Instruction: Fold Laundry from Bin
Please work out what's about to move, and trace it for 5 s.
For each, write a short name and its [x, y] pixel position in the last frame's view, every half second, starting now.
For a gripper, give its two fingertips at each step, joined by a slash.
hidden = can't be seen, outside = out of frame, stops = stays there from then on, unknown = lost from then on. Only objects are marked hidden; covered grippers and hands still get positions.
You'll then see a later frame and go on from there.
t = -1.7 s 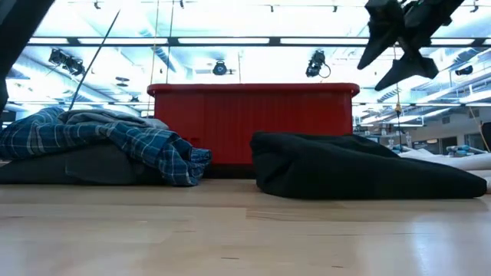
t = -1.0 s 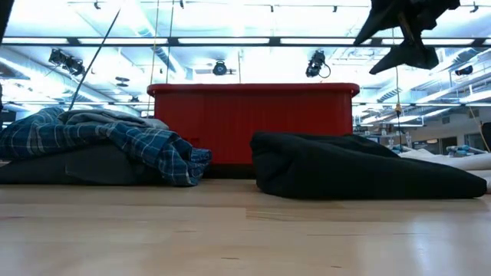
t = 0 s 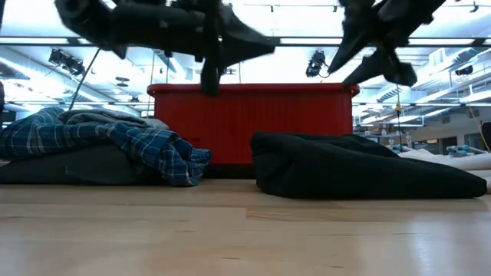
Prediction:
folded black garment: [357, 168] [355, 169] [340, 171] [330, 172] [332, 171] [335, 171] [339, 170] [330, 152] [313, 122] [276, 86] [219, 80]
robot's left gripper: [276, 47]/[277, 43] [292, 119]/[293, 117] [254, 181]/[257, 180] [256, 117]/[260, 113] [237, 162]/[269, 138] [241, 188]/[276, 162] [264, 186]/[282, 173] [295, 156]/[298, 152] [280, 97]/[283, 93] [263, 64]/[266, 60] [207, 54]/[210, 52]
robot's right gripper: [330, 73]/[341, 88] [316, 127]/[325, 132] [343, 173]/[352, 174] [351, 130]/[362, 136] [356, 146]/[388, 171] [348, 168]/[377, 189] [334, 172]/[354, 190] [338, 168]/[340, 171] [325, 115]/[327, 118] [290, 74]/[292, 78] [234, 62]/[235, 65]

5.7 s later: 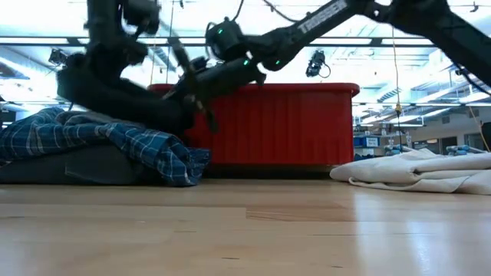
folded black garment: [123, 100] [118, 106] [114, 112] [129, 112] [150, 112] [170, 112] [284, 87] [312, 73] [315, 71] [318, 71] [321, 71]
folded blue plaid garment: [106, 143] [105, 144] [104, 145] [118, 147] [136, 148] [153, 150] [272, 140] [300, 135] [299, 133] [297, 132] [295, 130]
folded light gray garment: [110, 123] [107, 126] [103, 128] [113, 128] [127, 129] [140, 129] [234, 111] [258, 102] [261, 102] [263, 104] [265, 105]
folded dark gray shorts: [84, 166] [84, 167] [83, 168] [99, 170] [118, 172] [138, 174] [256, 179] [280, 179] stops
robot's left gripper: [107, 97]/[111, 96] [77, 108]/[92, 107] [120, 72]/[136, 63] [109, 128]/[126, 123] [119, 153]/[138, 144] [150, 150]/[171, 134] [235, 140]/[260, 118] [273, 20]/outside [219, 101]/[236, 74] [239, 32]/outside [225, 42]/[235, 29]
robot's right gripper: [158, 101]/[160, 104] [159, 108]/[172, 133] [176, 63]/[188, 90] [145, 102]/[154, 117] [159, 154]/[167, 162] [227, 146]/[232, 154] [339, 144]/[341, 156] [338, 33]/[338, 52] [290, 102]/[290, 103] [288, 68]/[288, 70] [291, 21]/[291, 22]

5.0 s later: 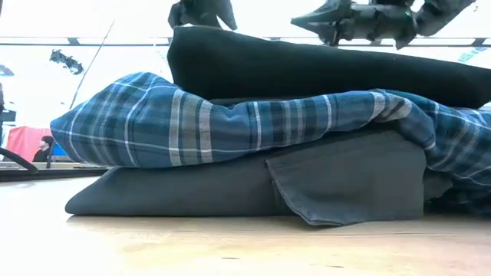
robot's left gripper: [225, 42]/[235, 29] [210, 59]/[211, 61] [199, 103]/[199, 106] [194, 103]/[192, 97] [180, 93]/[178, 86] [168, 40]/[177, 22] [158, 18]/outside [148, 24]/outside [84, 45]/outside [65, 155]/[95, 111] [89, 159]/[124, 112]
robot's right gripper: [291, 21]/[291, 22] [303, 46]/[304, 47] [290, 91]/[293, 94] [297, 84]/[299, 93] [293, 73]/[296, 83] [295, 21]/[302, 34] outside outside outside outside/[466, 7] [409, 83]/[435, 105]

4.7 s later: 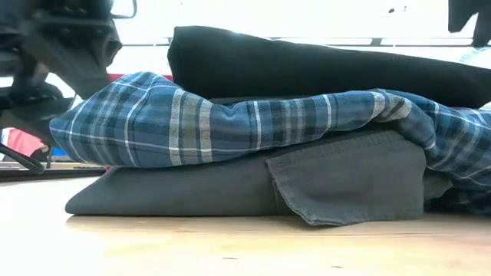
folded black garment: [321, 71] [321, 71] [321, 70] [319, 70] [317, 69] [316, 69] [315, 69] [305, 67] [288, 64] [278, 62] hidden
folded blue plaid garment: [295, 130] [295, 130] [297, 130] [298, 130] [298, 129] [297, 129] [296, 129] [289, 128] [276, 127] [270, 110] [275, 69]
folded light gray garment: [265, 105] [265, 105] [265, 104] [263, 103] [260, 103] [259, 102] [259, 102] [250, 101] [235, 99] [226, 97] hidden
folded dark gray shorts: [281, 181] [281, 181] [281, 181] [280, 180] [278, 180] [278, 179] [278, 179] [269, 180] [254, 181] [245, 164] [245, 121]
robot's left gripper: [89, 156]/[120, 118] [88, 160]/[125, 113] [107, 176]/[149, 119] [143, 196]/[177, 139] [172, 186]/[200, 132] [161, 194]/[191, 146] [158, 197]/[188, 149] [145, 203]/[176, 151] [143, 202]/[171, 148] [158, 190]/[178, 149] [178, 159]/[180, 154]
robot's right gripper: [454, 33]/[480, 46] [405, 97]/[436, 133] [407, 104]/[449, 160] [395, 153]/[440, 198] [351, 148]/[392, 196] [432, 153]/[470, 191] [425, 110]/[462, 157] [455, 120]/outside [364, 147]/[404, 196] [302, 150]/[335, 205] [288, 160]/[298, 177]

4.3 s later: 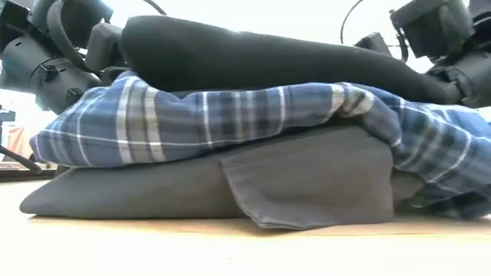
folded black garment: [278, 62] hidden hidden hidden hidden [267, 2] [245, 36] hidden hidden hidden hidden
folded blue plaid garment: [269, 126] [273, 85] [277, 44] [297, 11] [298, 12] [270, 24] [244, 60] hidden hidden hidden hidden
folded dark gray shorts: [245, 182] [245, 138] [245, 95] [254, 54] [259, 45] [254, 53] [244, 81] hidden hidden hidden hidden
robot's left gripper: [149, 199]/[174, 148] [168, 174]/[175, 160] [195, 119]/[197, 113] [225, 20]/[226, 14] [239, 4]/outside [235, 32]/[236, 29] [213, 81]/[215, 79] [202, 132]/[206, 129] [186, 126]/[198, 114] [195, 42]/[201, 29] outside
robot's right gripper: [318, 147]/[353, 205] [289, 164]/[309, 192] [282, 108]/[289, 124] [313, 26]/[319, 43] outside/[302, 6] [287, 26]/[290, 35] [258, 71]/[261, 77] [264, 117]/[271, 125] [275, 98]/[289, 111] [274, 79]/[285, 93] [283, 11]/[285, 19]

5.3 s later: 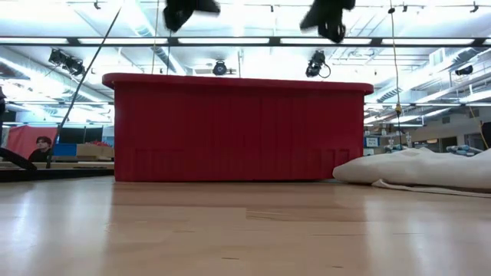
red plastic bin: [238, 129] [236, 131] [234, 132] [233, 131] [232, 129] [227, 132] stops
robot's left gripper: [223, 11]/[223, 9] [198, 83]/[198, 83] [195, 101]/[195, 101] [194, 102]/[194, 102] [196, 104]/[196, 104] [199, 107]/[199, 107] [210, 91]/[210, 91] [239, 33]/[239, 33] outside outside outside
robot's right gripper: [302, 22]/[302, 23] [302, 93]/[302, 93] [290, 98]/[290, 98] [288, 97]/[288, 97] [286, 114]/[286, 114] [282, 111]/[282, 111] [284, 93]/[284, 93] [290, 27]/[290, 27] outside outside outside

